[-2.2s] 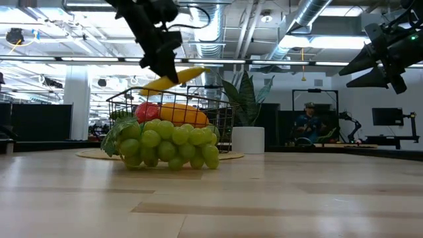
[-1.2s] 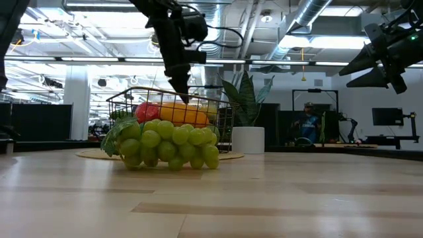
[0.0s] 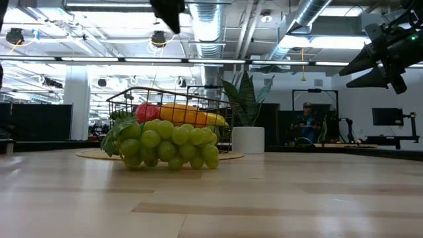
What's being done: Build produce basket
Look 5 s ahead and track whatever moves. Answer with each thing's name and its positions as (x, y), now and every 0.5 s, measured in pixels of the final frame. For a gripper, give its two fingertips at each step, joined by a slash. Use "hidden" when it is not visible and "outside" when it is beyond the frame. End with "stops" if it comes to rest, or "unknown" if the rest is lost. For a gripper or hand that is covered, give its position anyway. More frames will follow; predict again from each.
bunch of green grapes: (163, 143) (163, 143) (163, 143) (163, 142) (170, 135) (202, 100) (219, 58) (191, 52) (180, 91) (178, 99) (176, 106)
robot's left gripper: (179, 33)/(174, 10) (166, 89)/(155, 70) (166, 138)/(162, 132) (159, 145)/(156, 141) (170, 133)/(172, 126) (209, 83)/(211, 79) (225, 41)/(227, 39) (193, 34)/(195, 33) (188, 81)/(189, 81) (189, 84)/(195, 83) (202, 50)/(213, 40)
robot's right gripper: (339, 73)/(346, 86) (339, 73)/(346, 86) (339, 73)/(346, 86) (339, 73)/(346, 86) (339, 73)/(346, 86) (339, 73)/(346, 86) (339, 73)/(346, 86) (339, 73)/(346, 86) (339, 73)/(346, 86) (339, 73)/(346, 86) (336, 60)/(341, 74)

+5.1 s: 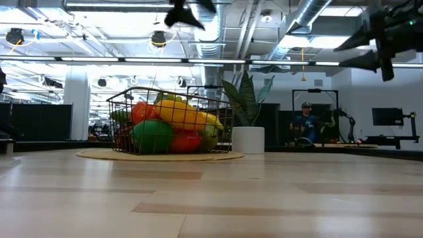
robot's left gripper: (205, 34)/(216, 21) outside (140, 23)/(142, 2) (116, 63)/(118, 45) (111, 76)/(112, 58) (106, 88)/(109, 71) (103, 95)/(106, 79) stops
robot's right gripper: (335, 51)/(339, 66) (340, 27)/(339, 45) (331, 37)/(329, 54) (331, 46)/(324, 63) (328, 60)/(323, 75) stops

